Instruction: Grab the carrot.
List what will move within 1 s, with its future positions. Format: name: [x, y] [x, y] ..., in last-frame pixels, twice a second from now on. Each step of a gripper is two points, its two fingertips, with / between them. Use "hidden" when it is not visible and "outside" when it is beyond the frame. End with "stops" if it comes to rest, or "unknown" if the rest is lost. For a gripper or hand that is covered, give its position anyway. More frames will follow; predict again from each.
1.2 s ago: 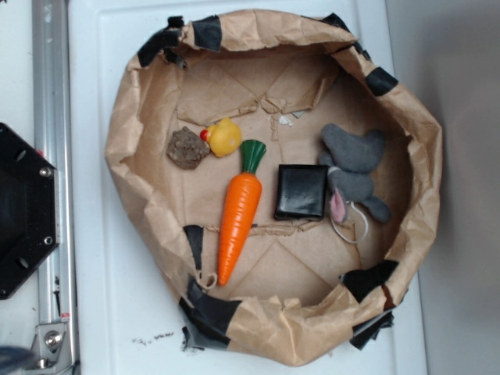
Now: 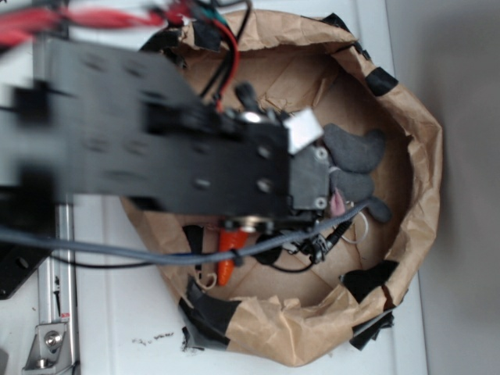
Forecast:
orange toy carrot: [240, 208] [245, 209] [253, 193]
black square box: [302, 192] [309, 194] [314, 196]
gray plush mouse: [353, 168] [361, 171] [366, 173]
robot's right gripper: [222, 163]/[281, 217] [236, 190]/[280, 236] [253, 172]/[275, 223]

